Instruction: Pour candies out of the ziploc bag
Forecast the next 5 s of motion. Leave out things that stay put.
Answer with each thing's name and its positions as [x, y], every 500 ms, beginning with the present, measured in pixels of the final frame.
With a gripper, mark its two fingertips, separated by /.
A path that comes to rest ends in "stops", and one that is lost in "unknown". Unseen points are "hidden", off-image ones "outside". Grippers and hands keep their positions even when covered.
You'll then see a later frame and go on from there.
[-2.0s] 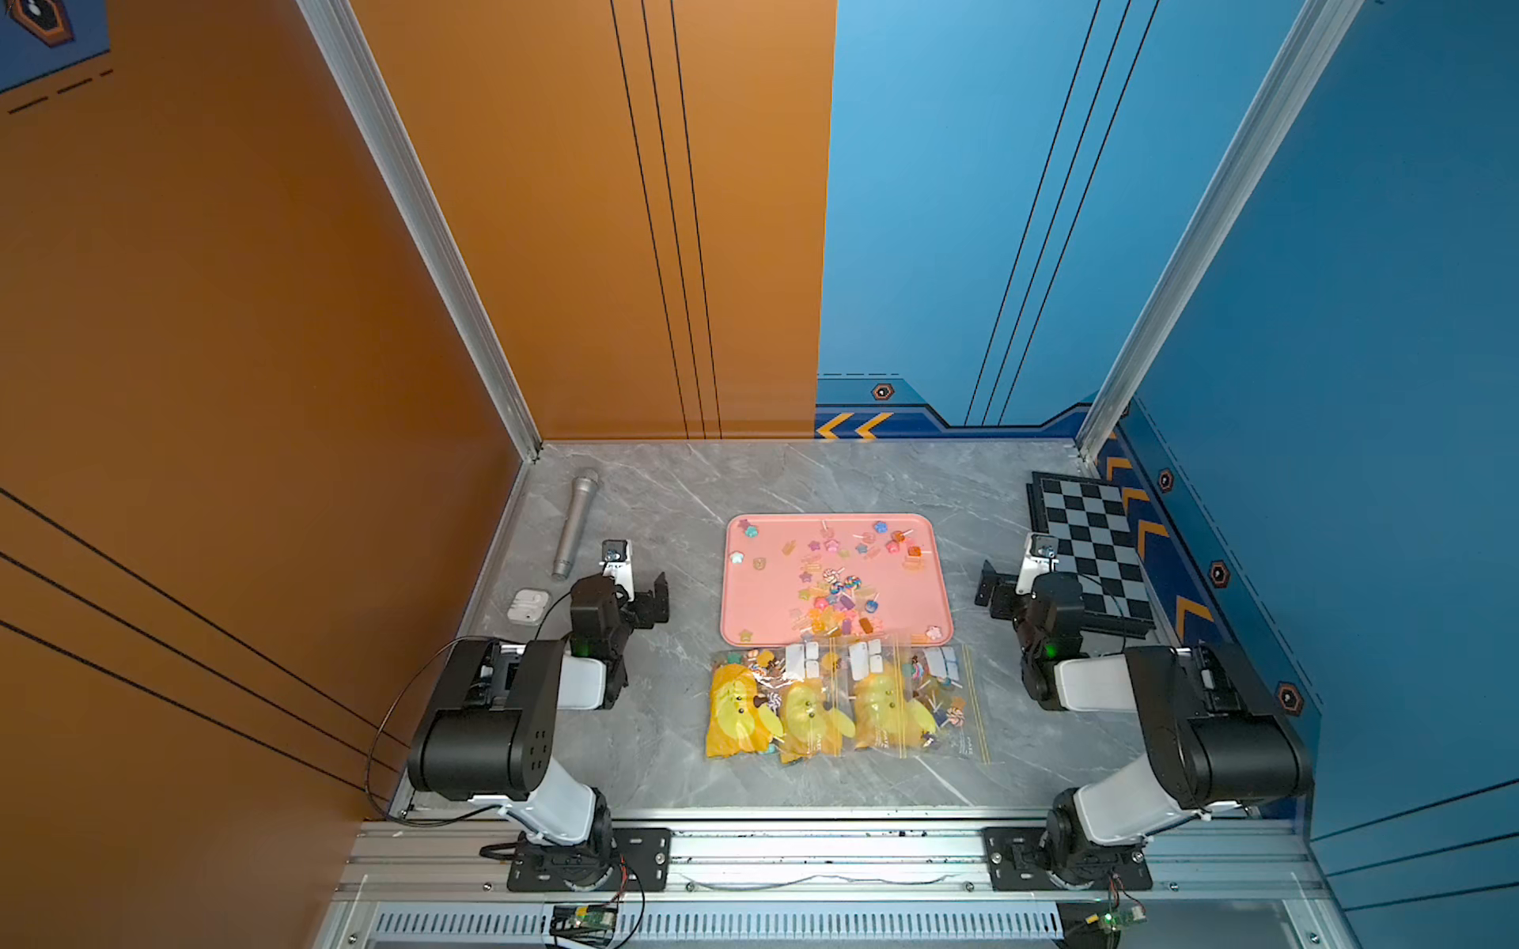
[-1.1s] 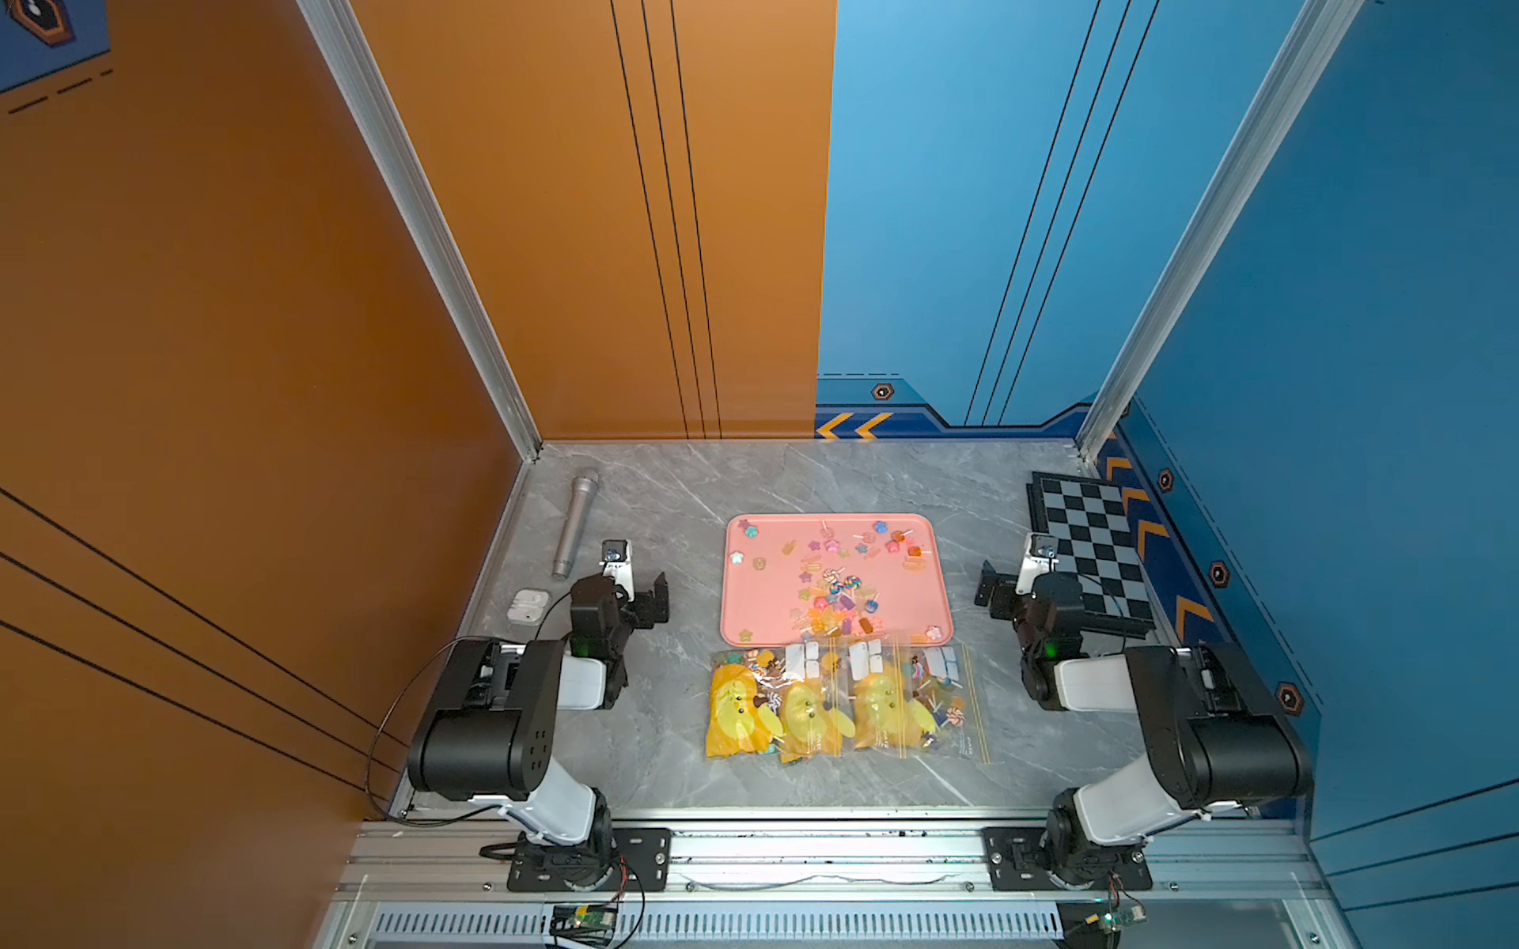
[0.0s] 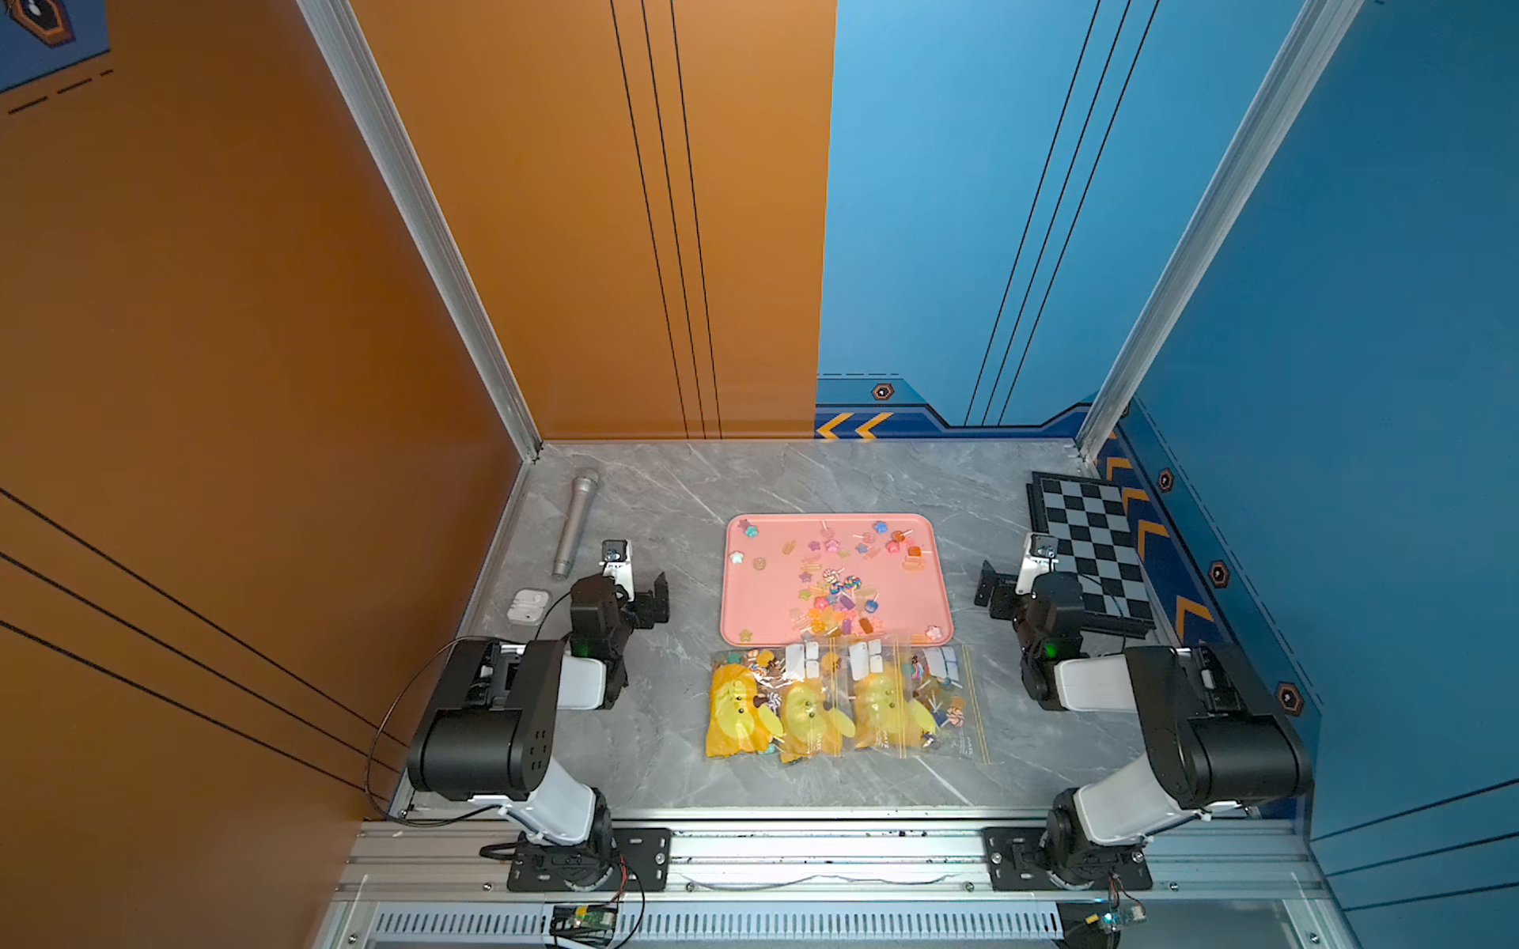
robot's left gripper: [608, 575]/[663, 577] [608, 575]/[663, 577] [608, 575]/[663, 577] [608, 575]/[663, 577] [608, 575]/[663, 577] [608, 575]/[663, 577] [608, 575]/[663, 577] [615, 531]/[675, 536] [722, 548]/[785, 566] [800, 661]/[858, 693] [817, 678]/[860, 694]
robot's right gripper: [987, 564]/[1045, 571] [987, 564]/[1045, 571] [987, 564]/[1045, 571] [987, 564]/[1045, 571] [987, 564]/[1045, 571] [987, 564]/[1045, 571] [985, 564]/[1044, 570] [985, 522]/[1048, 519] [916, 570]/[959, 575] [918, 619]/[974, 628] [923, 616]/[977, 629]

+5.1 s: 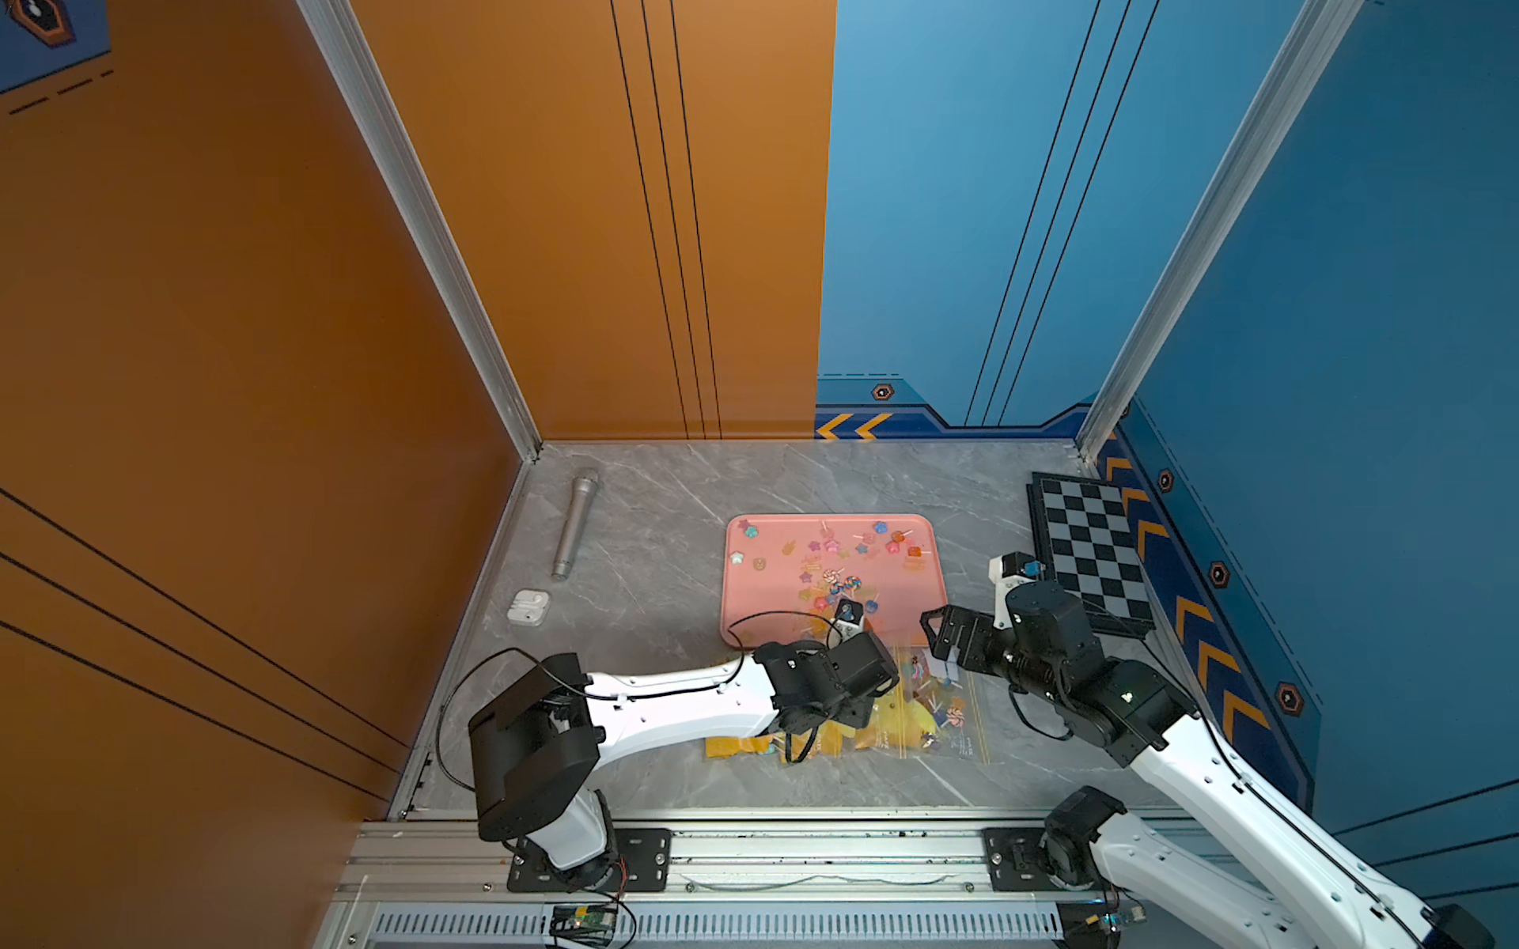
robot's left gripper: [823, 676]/[864, 690] [827, 670]/[858, 678] [833, 678]/[853, 684] [838, 683]/[841, 683] [837, 678]/[838, 678] [824, 670]/[826, 670] [816, 667]/[817, 667] [813, 667]/[814, 667] [812, 667]/[812, 667] stops
robot's right gripper: [923, 618]/[978, 631] [934, 605]/[974, 627] [915, 618]/[957, 635] [918, 612]/[960, 629] [917, 617]/[961, 631] [866, 656]/[908, 659] [829, 675]/[858, 673] [817, 674]/[838, 673] [815, 674]/[827, 673] [815, 671]/[815, 671] [816, 665]/[816, 665]

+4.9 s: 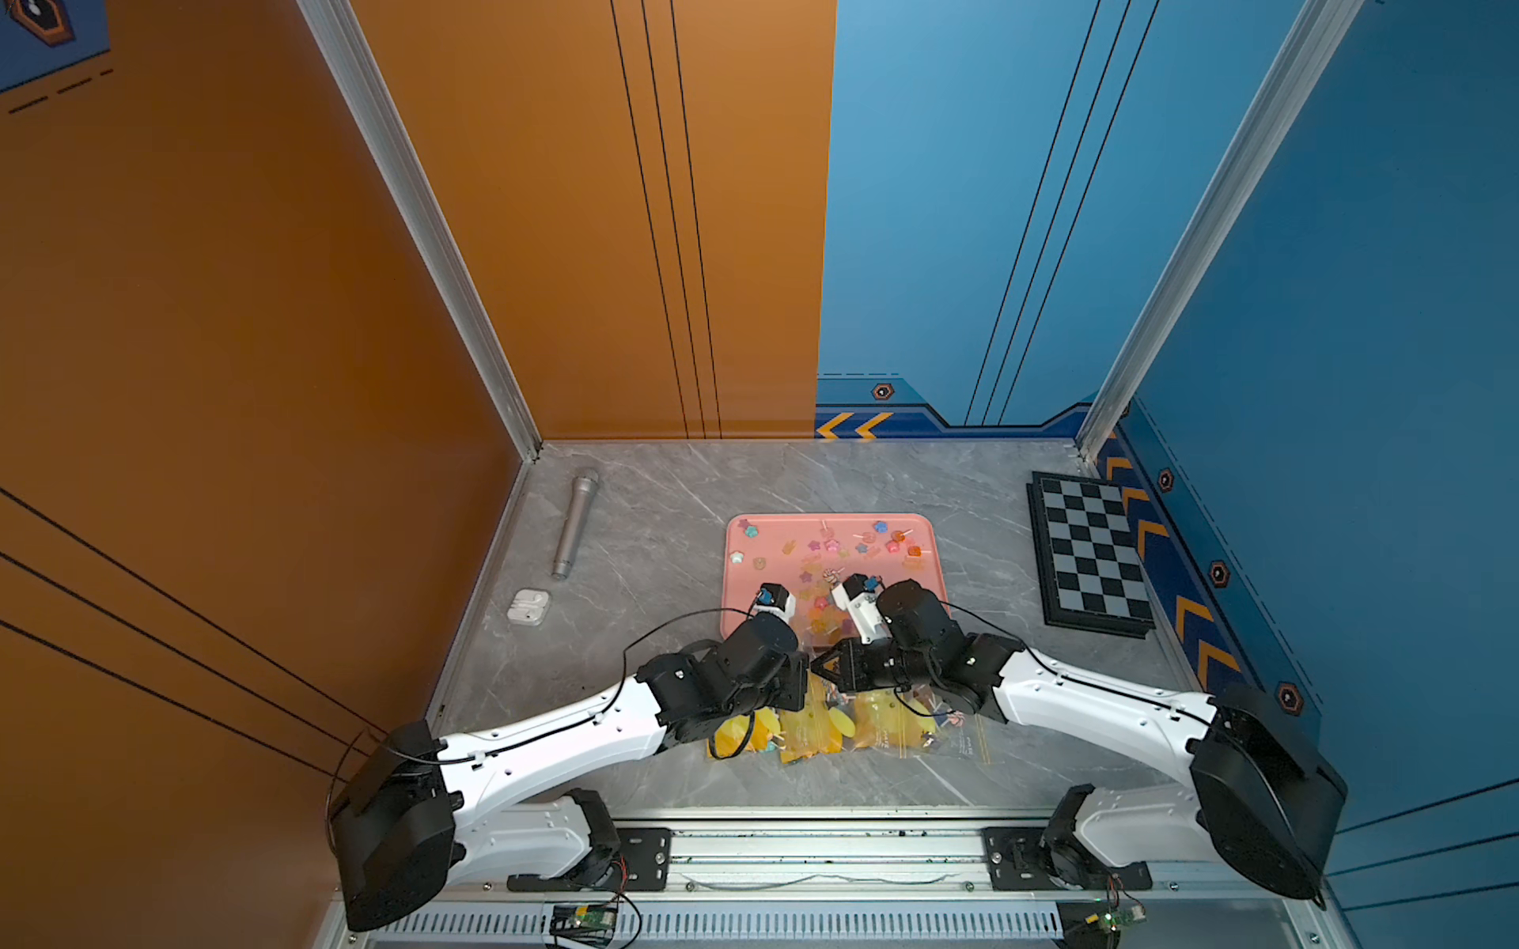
robot's left gripper: [802, 666]/[803, 666] [796, 662]/[797, 662] [808, 664]/[830, 669] [813, 674]/[832, 679] [817, 675]/[825, 676] [811, 677]/[828, 680] [818, 676]/[828, 678] [822, 677]/[823, 677] [818, 679]/[819, 679] [815, 678]/[815, 678] [808, 669]/[809, 669]

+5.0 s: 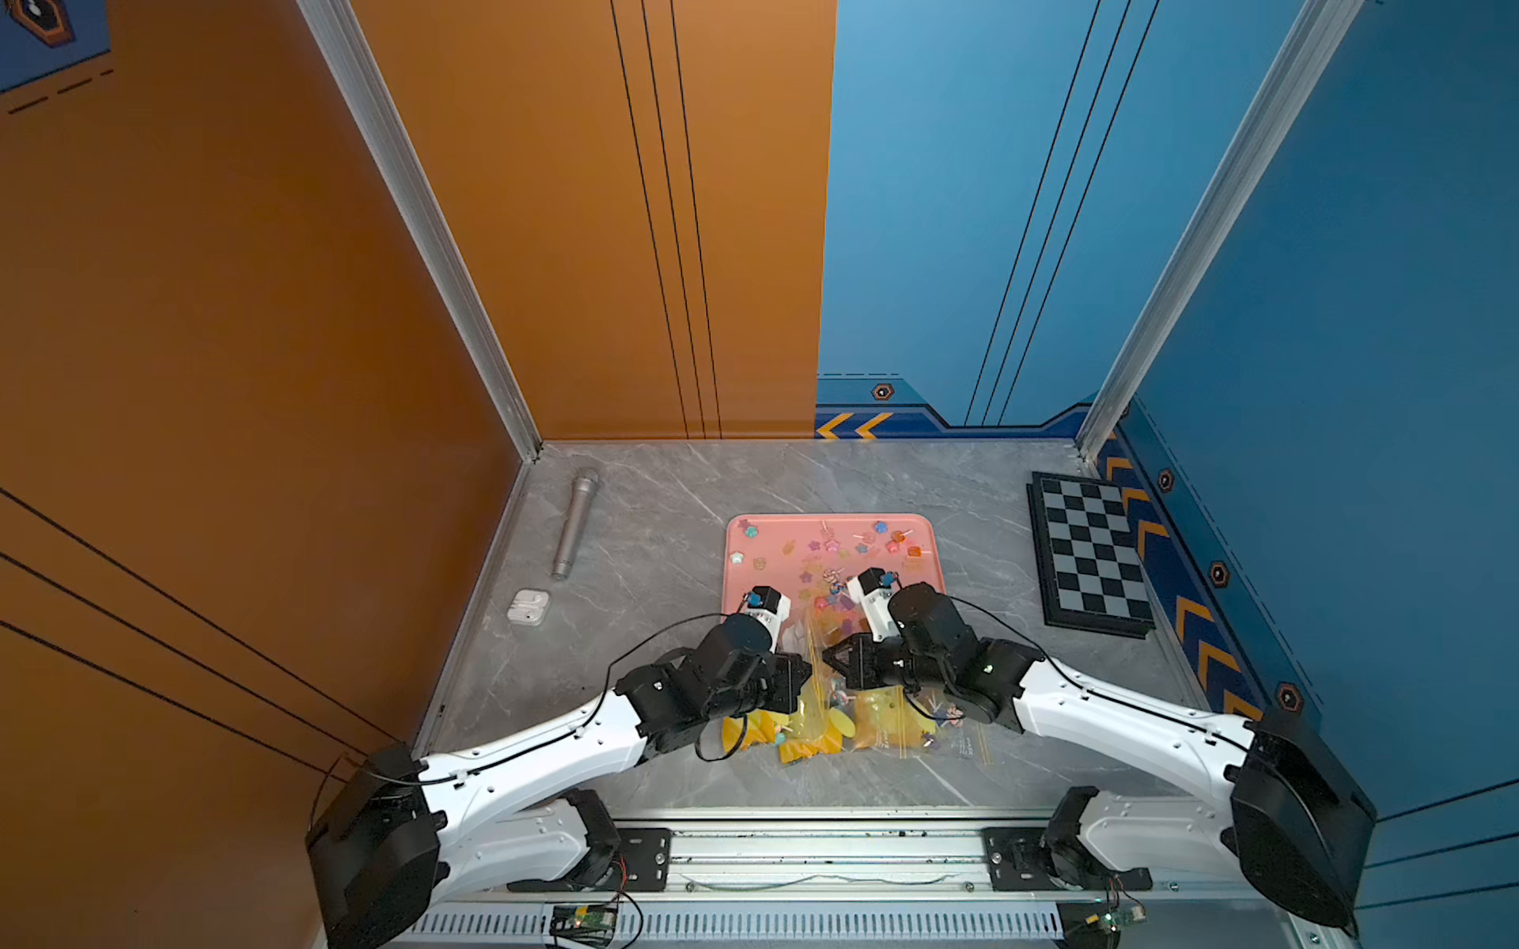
robot's left gripper: [808, 669]/[809, 669] [793, 667]/[794, 667] [781, 665]/[781, 665] [787, 659]/[787, 660] [779, 655]/[783, 657] [726, 635]/[763, 644] [706, 683]/[738, 677] [719, 698]/[747, 689] [725, 706]/[750, 696] [734, 701]/[755, 693] [737, 700]/[754, 693]
robot's right gripper: [825, 656]/[826, 656] [836, 656]/[837, 656] [846, 660]/[846, 660] [846, 658]/[847, 658] [863, 662]/[864, 662] [872, 646]/[892, 646] [852, 645]/[879, 642] [826, 665]/[852, 662] [826, 661]/[830, 660] stops

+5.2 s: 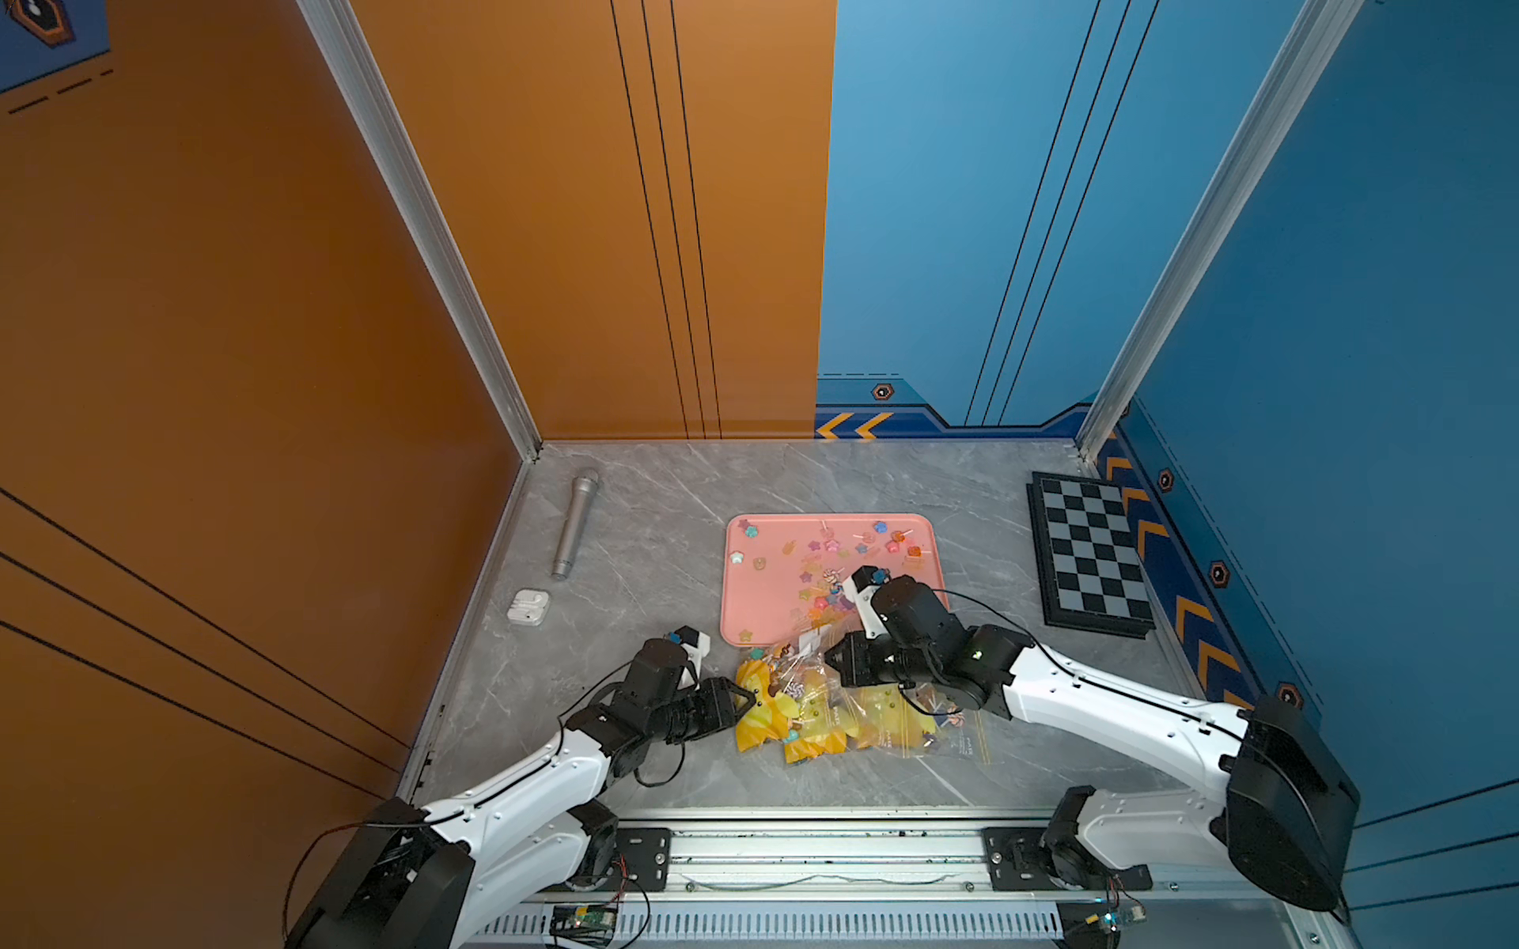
yellow duck ziploc bag: [786, 688] [786, 688] [786, 687] [783, 682] [781, 674] [782, 663] [787, 647] [798, 618] [815, 588] [829, 576] [843, 571]
robot's left gripper: [735, 707]/[754, 699] [734, 710]/[754, 702] [741, 710]/[752, 705] [747, 702]/[749, 701] [748, 685]/[751, 684] [746, 670]/[748, 669] [746, 652]/[748, 650] [756, 620]/[758, 619] [774, 583]/[776, 582] [792, 571]/[794, 570] [806, 561]/[808, 560]
robot's right gripper: [826, 658]/[827, 658] [825, 654]/[826, 654] [823, 655]/[824, 655] [818, 646]/[819, 646] [821, 639]/[822, 639] [829, 623]/[829, 623] [836, 608]/[837, 608] [844, 576]/[845, 576] [863, 542]/[864, 542] [876, 538]/[876, 538] [890, 534]/[891, 534]

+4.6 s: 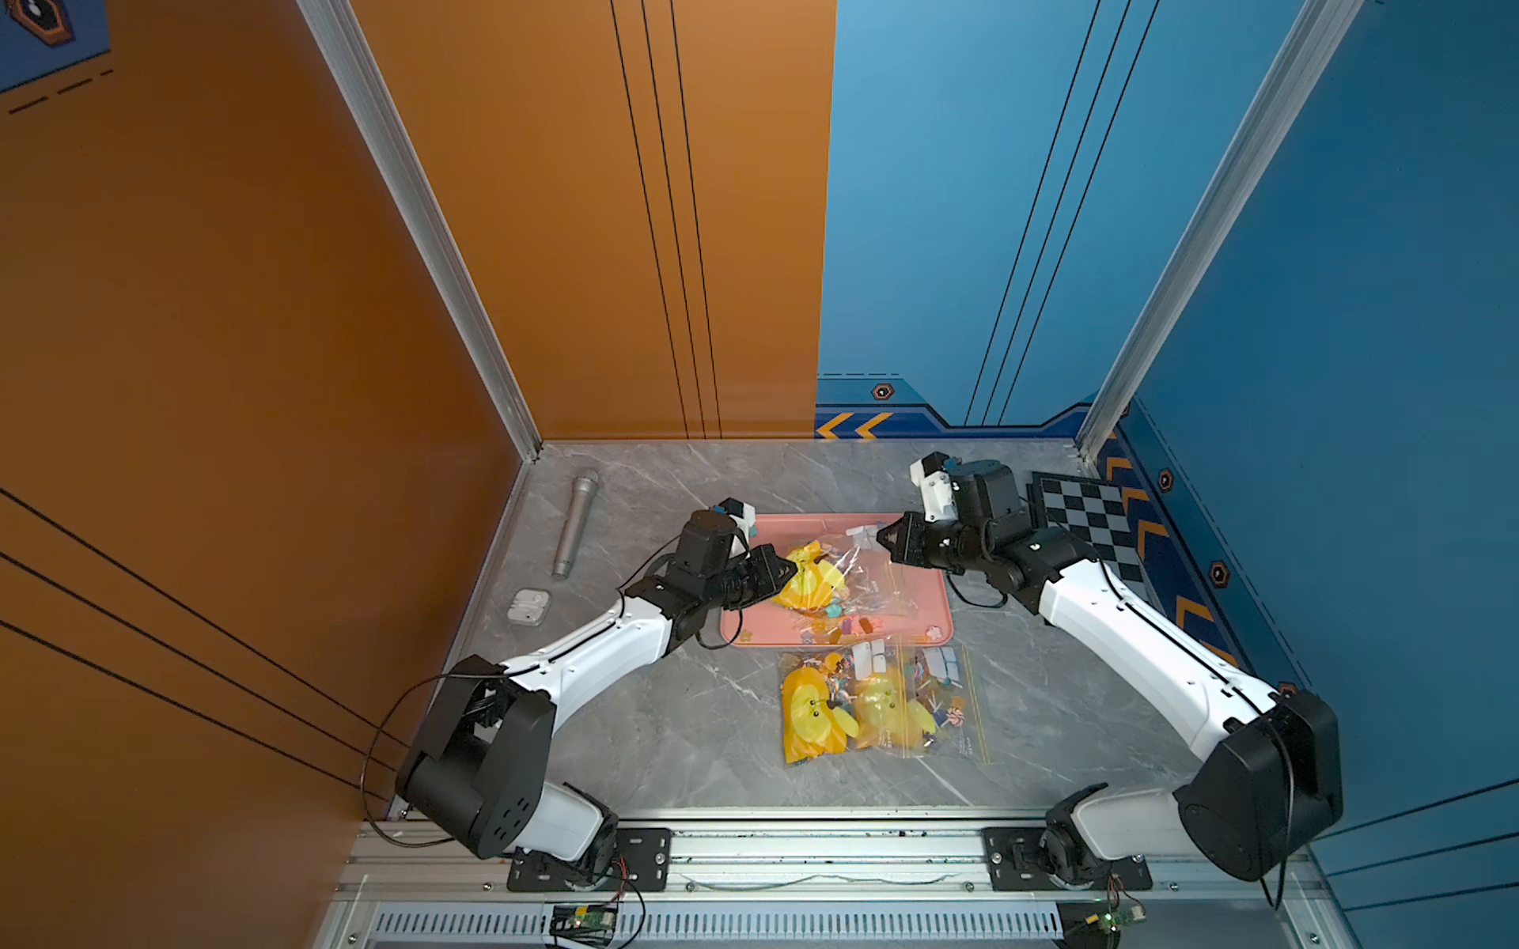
yellow duck ziploc bag: [831, 574] [845, 570] [845, 571] [843, 572] [843, 569] [838, 567] [835, 565] [837, 565] [839, 563] [843, 548] [843, 546]
robot's left gripper: [794, 570]/[796, 569] [806, 559]/[809, 559] [807, 563]/[810, 562] [808, 550]/[810, 550] [805, 547]/[808, 546] [801, 540]/[804, 540] [797, 535]/[800, 535] [796, 533]/[799, 533] [797, 533]/[800, 532] [801, 521]/[804, 521] [803, 520]/[806, 520]

